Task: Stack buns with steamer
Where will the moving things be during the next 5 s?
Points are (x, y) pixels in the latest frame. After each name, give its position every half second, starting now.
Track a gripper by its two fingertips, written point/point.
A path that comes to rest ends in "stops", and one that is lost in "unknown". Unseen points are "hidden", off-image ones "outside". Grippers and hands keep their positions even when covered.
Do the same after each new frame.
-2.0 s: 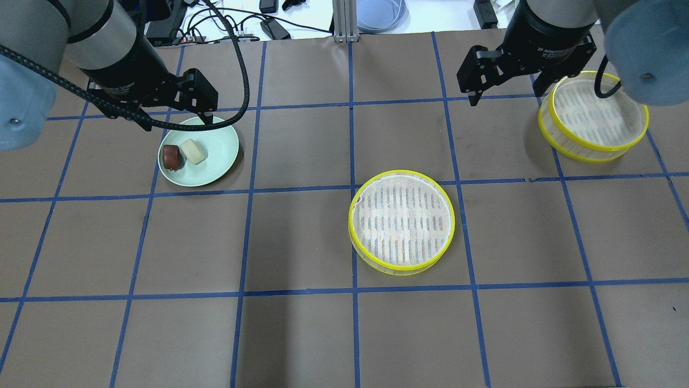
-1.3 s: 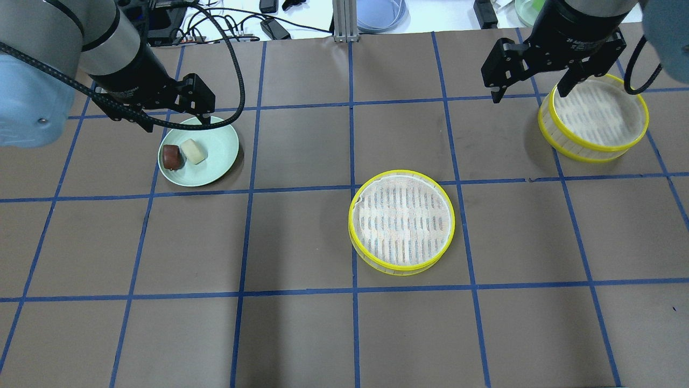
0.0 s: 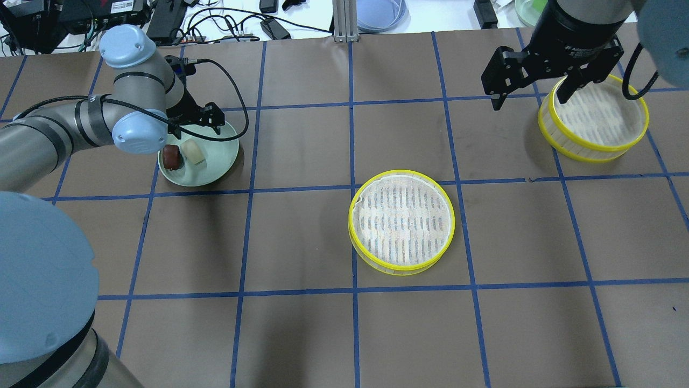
white bun: (193, 152) (195, 153) (198, 154) (201, 149) (239, 141) (346, 160) (394, 194) (400, 233) (403, 251) (410, 253) (410, 252)
yellow-rimmed steamer tray: (593, 116) (593, 116) (593, 116) (593, 116) (593, 116) (593, 116) (593, 116) (593, 116) (593, 116) (595, 117) (605, 136)
robot's left gripper: (182, 135)/(218, 130) (183, 144)/(217, 138) (195, 147)/(210, 145) (200, 144)/(201, 144) (228, 131)/(230, 131) (338, 148)/(339, 147) (395, 188)/(397, 187) (396, 203)/(410, 197) (369, 196)/(411, 185) (295, 144)/(337, 134) (198, 133)/(240, 126)
robot's right gripper: (495, 104)/(555, 99) (494, 107)/(553, 101) (494, 106)/(553, 101) (494, 106)/(553, 100) (529, 98)/(585, 89) (604, 98)/(651, 87) (638, 113)/(678, 101) (634, 125)/(670, 114) (631, 127)/(664, 118) (638, 127)/(651, 124) (649, 123)/(652, 123)

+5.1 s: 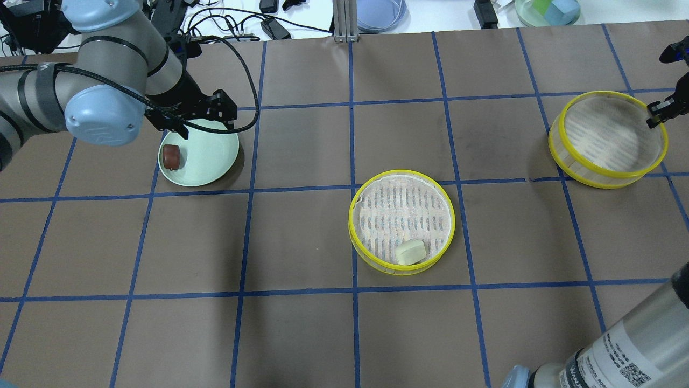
brown bun: (171, 157) (171, 157) (171, 157) (171, 159) (175, 158) (174, 157) (175, 158) (181, 151) (194, 138) (216, 134) (247, 143)
yellow-rimmed steamer tray: (607, 139) (581, 143) (514, 158) (432, 172) (404, 195) (403, 207) (404, 211) stops
robot's left gripper: (190, 135)/(231, 129) (160, 147)/(200, 141) (158, 155)/(195, 149) (162, 165)/(196, 158) (166, 165)/(193, 159) (164, 159)/(191, 154) (168, 161)/(190, 156) (176, 158)/(184, 156) (194, 136)/(198, 136) (214, 133)/(219, 132) (242, 141)/(247, 140)
robot's right gripper: (650, 122)/(654, 121) (641, 123)/(645, 122) (564, 143)/(568, 142) (481, 158)/(485, 158) (454, 182)/(458, 181) (452, 191)/(456, 190) (452, 193)/(456, 192) (452, 196)/(456, 195) (454, 194)/(457, 193) (455, 192)/(459, 191) (449, 194)/(471, 189)

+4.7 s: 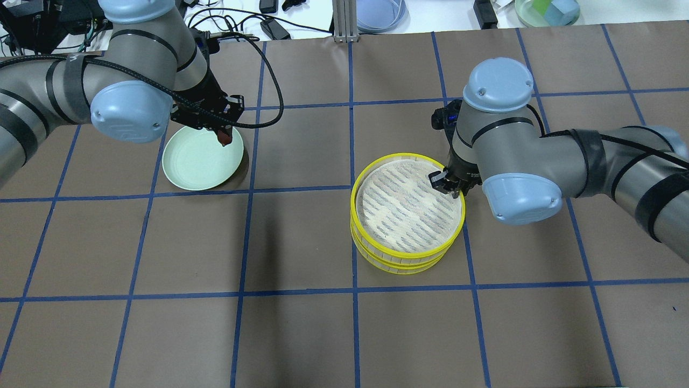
brown bun: (224, 135) (257, 147) (307, 164) (354, 181) (376, 197) (390, 209) (393, 215) stops
robot's left gripper: (222, 134)/(227, 133) (254, 145)/(259, 144) (298, 165)/(303, 164) (355, 181)/(359, 179) (387, 197)/(392, 195) (378, 210)/(411, 195) (368, 203)/(411, 185) (313, 161)/(360, 148) (229, 135)/(280, 126) (178, 126)/(233, 114) (164, 122)/(220, 109)
robot's right gripper: (454, 193)/(460, 191) (445, 193)/(477, 185) (443, 149)/(489, 138) (456, 99)/(510, 88) (458, 89)/(515, 84) (451, 84)/(507, 88) stops

